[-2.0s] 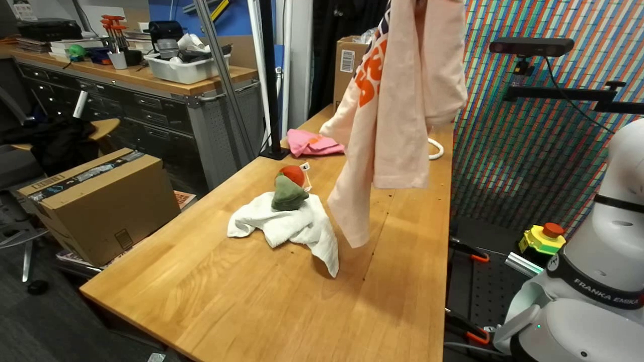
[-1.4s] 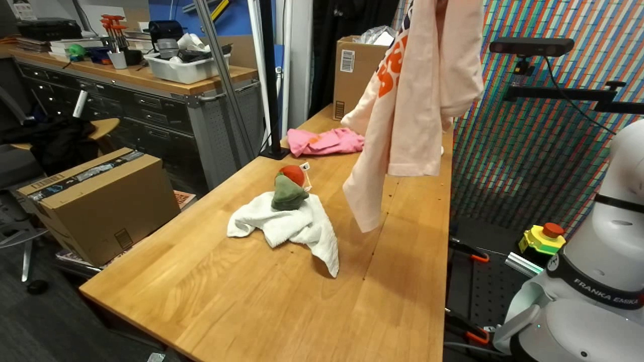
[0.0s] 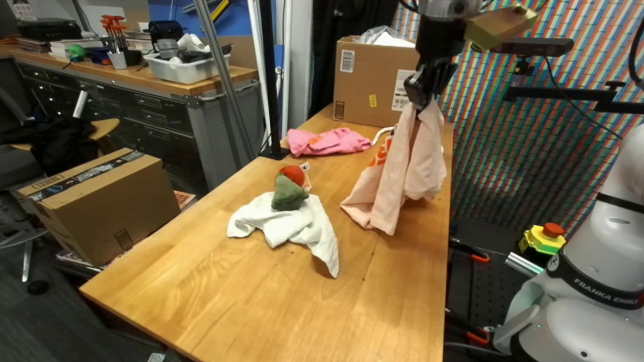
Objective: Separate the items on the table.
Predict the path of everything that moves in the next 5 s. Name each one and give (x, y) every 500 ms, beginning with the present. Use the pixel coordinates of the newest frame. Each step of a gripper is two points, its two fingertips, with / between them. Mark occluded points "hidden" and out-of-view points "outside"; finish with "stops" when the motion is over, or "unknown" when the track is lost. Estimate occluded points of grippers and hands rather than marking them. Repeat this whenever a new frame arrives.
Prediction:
peach shirt with orange print: (401, 172) (397, 188) (393, 204) stops
gripper: (422, 115)/(420, 116) (409, 157)/(407, 158) (408, 176)/(407, 178) (412, 178)/(407, 182) (417, 158)/(398, 171) (411, 121)/(387, 137) (393, 122)/(370, 140) (371, 136)/(354, 159) (337, 138)/(325, 164) (313, 144)/(302, 169) (298, 147)/(285, 171)

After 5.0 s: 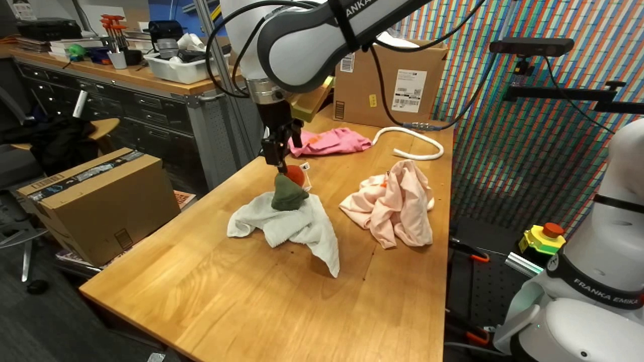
red plush radish with green leaves: (290, 188) (290, 188) (286, 187) (283, 187) (284, 188) (287, 188) (290, 187) (293, 187) (300, 158) (310, 142) (325, 160)
gripper: (298, 147)/(285, 171) (295, 149)/(278, 170) (295, 160)/(271, 177) (294, 165)/(268, 178) (298, 174)/(268, 184) (299, 179)/(276, 187) (295, 184)/(288, 186) (296, 179)/(291, 181) (300, 144)/(294, 146) (299, 135)/(293, 137) (314, 163)/(309, 164)

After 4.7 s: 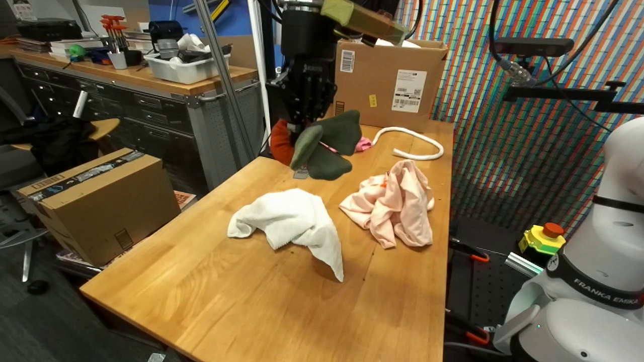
red plush radish with green leaves: (316, 145) (334, 173) (321, 200) (306, 226) (282, 243) (257, 248) (227, 270) (222, 272) (218, 274) (215, 276) (218, 281)
gripper: (304, 145)/(298, 146) (320, 177)/(316, 179) (316, 203)/(313, 207) (294, 228)/(292, 234) (268, 247)/(266, 253) (244, 252)/(242, 259) (218, 270)/(216, 277) (208, 270)/(206, 277) (206, 271)/(204, 278) (204, 266)/(199, 281) (203, 243)/(187, 281)

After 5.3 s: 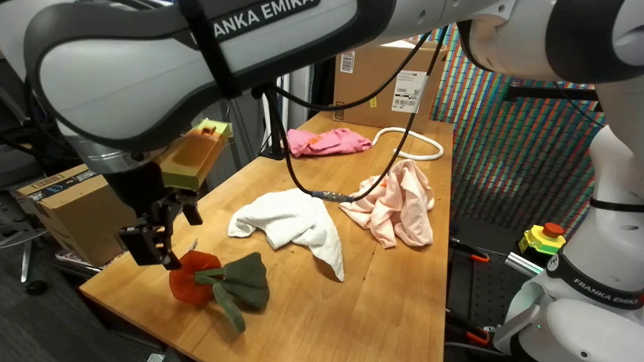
gripper: (197, 223)/(177, 264) (192, 146)/(166, 183) (248, 75)/(219, 101) (326, 55)/(294, 71) (388, 73)/(356, 79) (402, 99)/(371, 95) (390, 101)/(359, 94) (383, 95)/(354, 89) (372, 108)/(344, 103) (366, 117)/(341, 114) (368, 128)/(343, 126)

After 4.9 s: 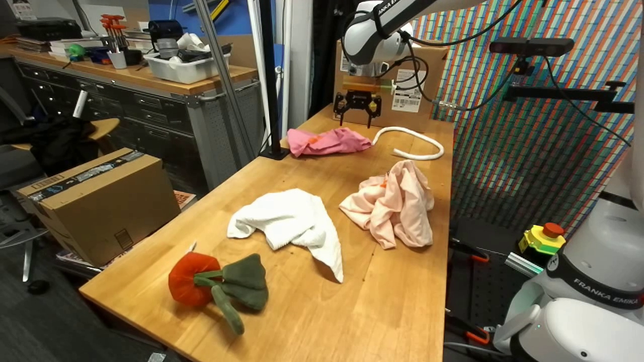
bright pink cloth: (327, 142) (327, 142) (327, 142) (327, 142) (327, 142) (327, 142) (327, 142) (327, 142) (327, 142) (319, 143) (300, 143)
gripper: (368, 127)/(343, 125) (369, 131)/(343, 130) (369, 132)/(344, 131) (374, 136)/(349, 137) (374, 134)/(349, 134) (377, 132)/(352, 132) (385, 138)/(359, 140) (382, 137)/(356, 140) (379, 134)/(354, 138) (335, 157)/(313, 160) (308, 156)/(292, 160)

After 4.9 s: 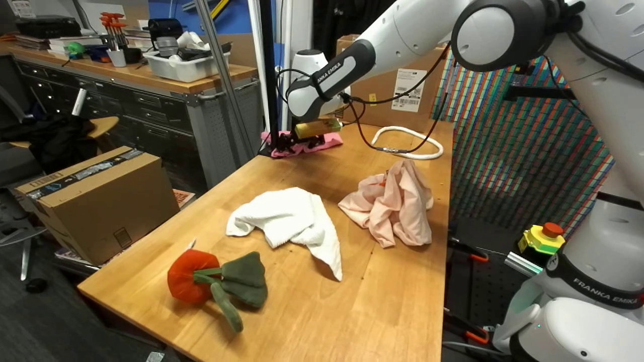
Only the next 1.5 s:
bright pink cloth: (300, 142) (302, 145) (316, 154) (316, 154)
gripper: (311, 156)/(292, 161) (301, 154)/(295, 156) (324, 148)/(312, 153) (360, 114)/(334, 125)

